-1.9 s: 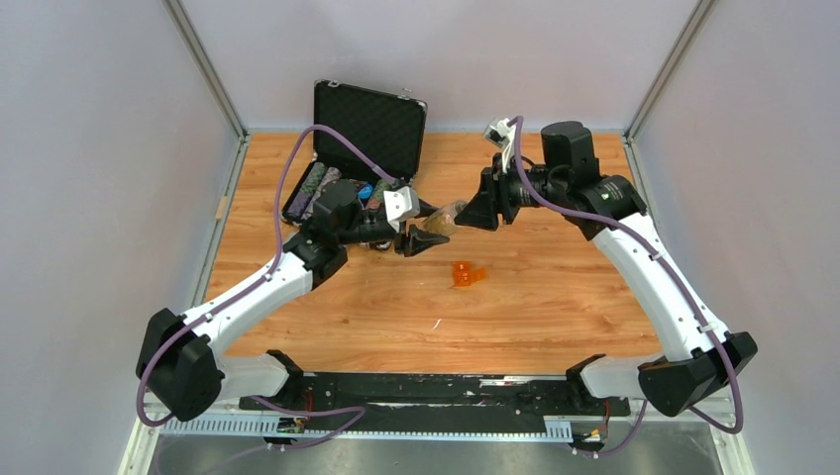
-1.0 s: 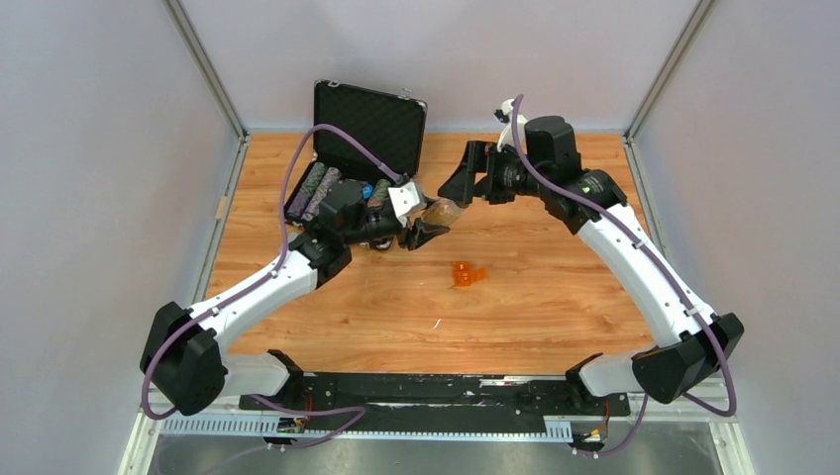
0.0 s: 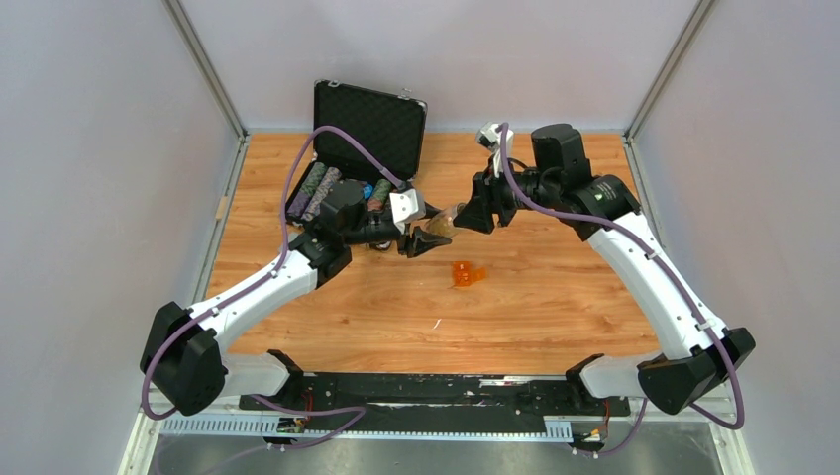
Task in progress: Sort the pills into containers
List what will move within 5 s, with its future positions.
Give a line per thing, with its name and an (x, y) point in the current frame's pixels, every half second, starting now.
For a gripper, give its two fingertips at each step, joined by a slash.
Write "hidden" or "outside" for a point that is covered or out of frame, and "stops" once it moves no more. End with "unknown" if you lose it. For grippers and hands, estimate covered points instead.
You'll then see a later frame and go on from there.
robot's left gripper: (447, 217)/(451, 239) (441, 208)/(448, 229) (442, 208)/(449, 229) (446, 214)/(451, 236) (449, 218)/(452, 240) (449, 218)/(452, 240) (436, 202)/(445, 222) (439, 201)/(448, 221) (449, 221)/(452, 244) (451, 229)/(452, 251) (450, 230)/(451, 252)
robot's right gripper: (455, 221)/(465, 209) (447, 204)/(461, 203) (455, 185)/(486, 194) (463, 213)/(482, 197) (461, 218)/(473, 203) (458, 217)/(466, 207) (445, 191)/(459, 195) (453, 200)/(480, 187) (460, 238)/(476, 211) (462, 237)/(475, 214) (456, 231)/(466, 216)

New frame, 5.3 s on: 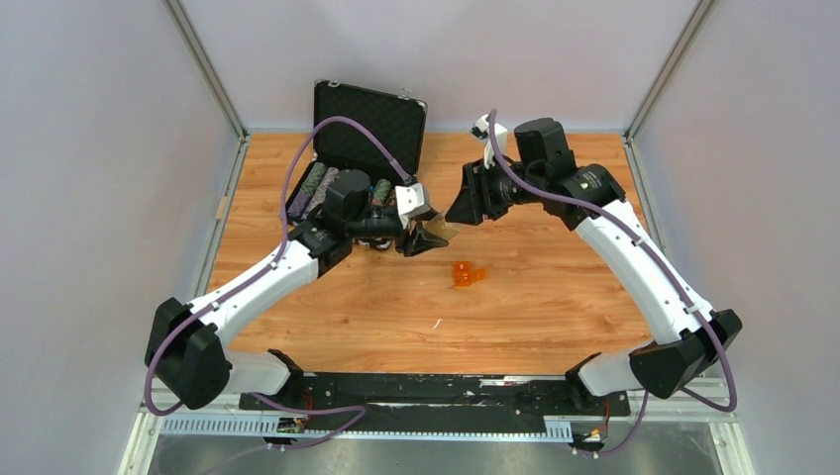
clear pill bottle: (442, 226) (449, 216) (446, 226) (446, 230) (446, 225) (448, 209) (451, 222) (455, 229) (453, 224) stops
robot's right gripper: (447, 217)/(459, 211) (437, 189)/(469, 196) (451, 216)/(475, 197) (455, 225)/(470, 212) (452, 213)/(465, 211) (465, 183)/(498, 199) (469, 231)/(485, 208) (466, 233)/(475, 216) (456, 217)/(465, 206) (451, 183)/(482, 188) (460, 207)/(485, 184)

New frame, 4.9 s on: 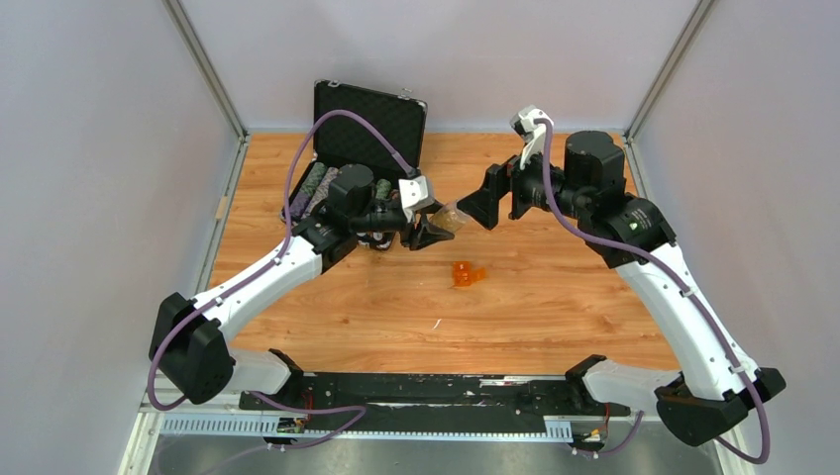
clear pill bottle: (450, 218) (449, 220) (450, 221) (450, 218) (452, 209) (452, 205) (451, 206) (450, 205) (517, 208) (536, 243) (537, 245)
robot's left gripper: (450, 214)/(454, 235) (452, 219)/(455, 240) (452, 219)/(455, 240) (451, 216)/(455, 237) (449, 204)/(455, 224) (449, 202)/(456, 222) (448, 202)/(455, 221) (448, 200)/(456, 220) (430, 187)/(450, 221) (410, 184)/(438, 209) (407, 204)/(435, 224)
robot's right gripper: (458, 203)/(487, 181) (456, 224)/(476, 202) (459, 214)/(471, 202) (454, 209)/(467, 202) (452, 176)/(485, 187) (446, 193)/(477, 194) (437, 203)/(461, 203) (435, 209)/(454, 210) (505, 205)/(526, 212) (530, 238)/(553, 247) (527, 240)/(558, 254)

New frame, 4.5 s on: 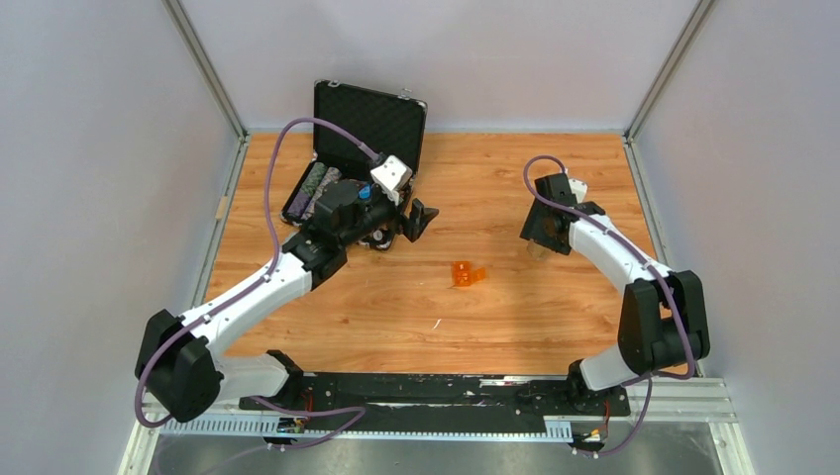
robot's left gripper: (410, 184)/(437, 209) (407, 205)/(435, 225) (413, 238)/(439, 246) (431, 264)/(451, 263) (442, 268)/(457, 266) (448, 267)/(461, 264) stops
robot's right gripper: (530, 238)/(553, 247) (527, 240)/(559, 255) (516, 219)/(539, 229) (502, 271)/(509, 274) (500, 284)/(506, 286) (496, 285)/(502, 287) (489, 279)/(494, 282) (486, 282)/(493, 285) (487, 284)/(493, 287) (483, 275)/(493, 280) (468, 273)/(487, 280)

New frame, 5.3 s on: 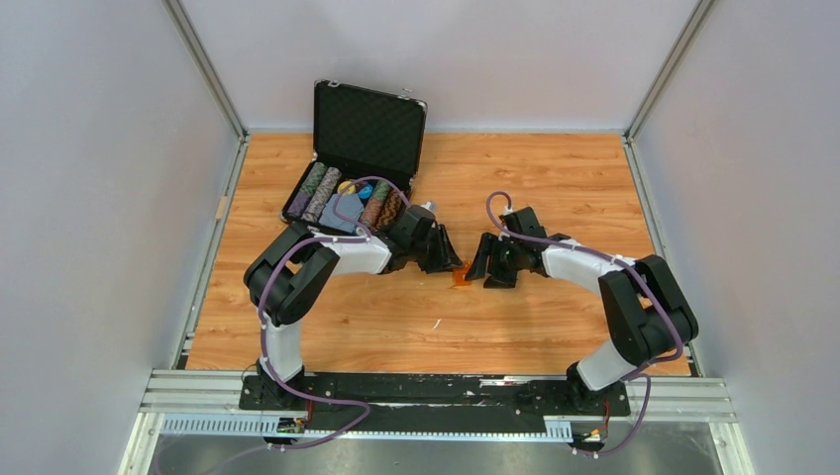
robot's left gripper: (453, 268)/(462, 265) (451, 269)/(462, 265) (449, 276)/(457, 273) (455, 274)/(456, 274) (454, 274)/(455, 274) (454, 273)/(456, 273) (456, 270)/(456, 270) (445, 269)/(455, 269) (395, 227)/(429, 229) (302, 202)/(346, 207) (271, 217)/(316, 222)
robot's right gripper: (466, 278)/(483, 284) (468, 278)/(480, 282) (467, 276)/(474, 279) (466, 276)/(473, 279) (464, 276)/(470, 278) (464, 275)/(470, 278) (464, 274)/(470, 277) (466, 270)/(475, 274) (490, 214)/(516, 223) (637, 185)/(687, 215) (706, 204)/(755, 244)

